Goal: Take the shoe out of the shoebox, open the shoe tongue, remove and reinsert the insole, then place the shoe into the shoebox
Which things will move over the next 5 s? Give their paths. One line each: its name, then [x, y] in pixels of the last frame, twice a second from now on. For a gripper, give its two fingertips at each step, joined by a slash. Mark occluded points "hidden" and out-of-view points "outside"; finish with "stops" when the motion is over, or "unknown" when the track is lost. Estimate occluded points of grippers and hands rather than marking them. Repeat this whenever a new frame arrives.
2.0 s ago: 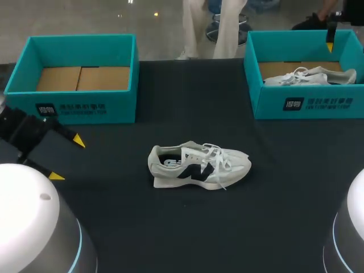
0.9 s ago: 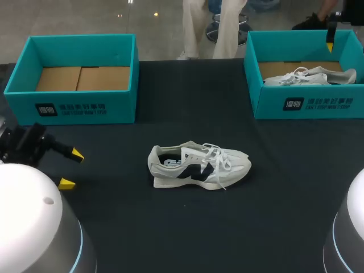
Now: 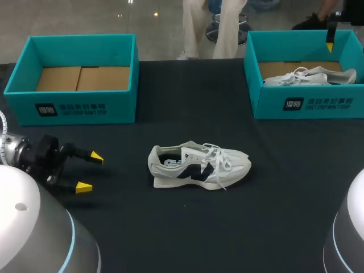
left gripper: [104, 160]/[93, 187] [123, 160]/[117, 188] [137, 157]/[133, 184] [148, 156]/[144, 183] [152, 157]/[150, 183] [158, 157]/[156, 185] [161, 157]/[161, 184] [164, 156]/[164, 183] [166, 158]/[167, 182] stops
right gripper: [331, 53]/[363, 54] [331, 53]/[363, 54] [331, 53]/[363, 54] [331, 53]/[363, 54] [331, 53]/[363, 54] [331, 53]/[363, 54] [331, 53]/[363, 54] [331, 53]/[363, 54] [331, 53]/[363, 54] [331, 53]/[363, 54] [304, 72]/[338, 74]

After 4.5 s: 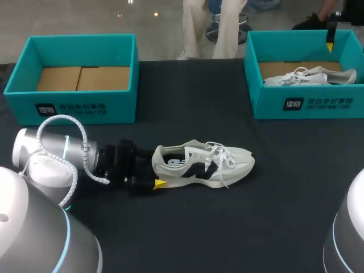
right gripper: [331, 53]/[363, 54] [304, 72]/[338, 74] [278, 90]/[313, 93] [260, 100]/[296, 102] [251, 106]/[286, 107] [222, 124]/[257, 124] [191, 146]/[226, 147] [185, 150]/[218, 149] [178, 155]/[210, 152] [174, 160]/[205, 154] [179, 161]/[209, 155]

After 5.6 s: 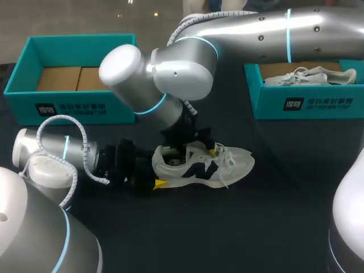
right gripper: [187, 162]/[214, 156] [204, 153]/[218, 150] [211, 152]/[220, 150] [210, 154]/[221, 153] [212, 153]/[229, 153] [215, 151]/[237, 153] [213, 149]/[241, 150] [192, 145]/[226, 136] [185, 151]/[214, 131] [188, 154]/[206, 126] [193, 154]/[201, 128]

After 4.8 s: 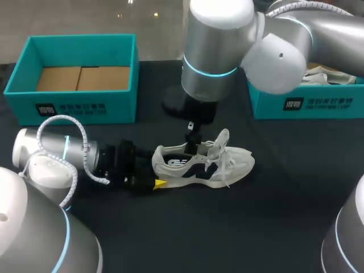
right gripper: [191, 155]/[201, 127] [197, 152]/[202, 129] [192, 150]/[196, 135] [191, 155]/[193, 145] [191, 158]/[193, 149] [191, 162]/[193, 152] [191, 165]/[192, 156] [189, 166]/[191, 157] [188, 163]/[189, 154] [187, 159]/[189, 150] [186, 158]/[188, 150]

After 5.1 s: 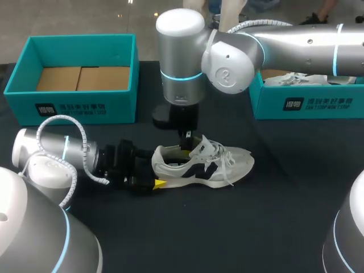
black insole with white logo: [201, 166] [201, 166] [201, 166] [201, 166] [201, 167] [201, 166] [201, 164] [201, 160] [201, 156] [192, 153] [183, 150]
right gripper: [185, 158]/[187, 150] [184, 164]/[186, 156] [184, 167]/[186, 159] [184, 169]/[186, 161] [185, 168]/[186, 162] [184, 165]/[185, 161] [184, 159]/[185, 156] [188, 151]/[189, 148] [193, 147]/[193, 144] [185, 142]/[185, 139] [176, 138]/[177, 135]

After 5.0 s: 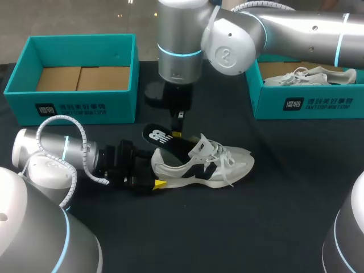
black insole with white logo: [183, 150] [183, 150] [184, 151] [184, 151] [184, 151] [184, 151] [184, 151] [183, 151] [183, 150] [181, 145] [176, 133]
right gripper: [176, 138]/[177, 135] [179, 141]/[181, 135] [183, 145]/[185, 135] [181, 152]/[184, 138] [179, 151]/[179, 137] [183, 151]/[179, 136] [179, 146]/[177, 135] [178, 145]/[176, 135] [177, 145]/[175, 135] [175, 139]/[173, 129] [170, 125]/[169, 116]

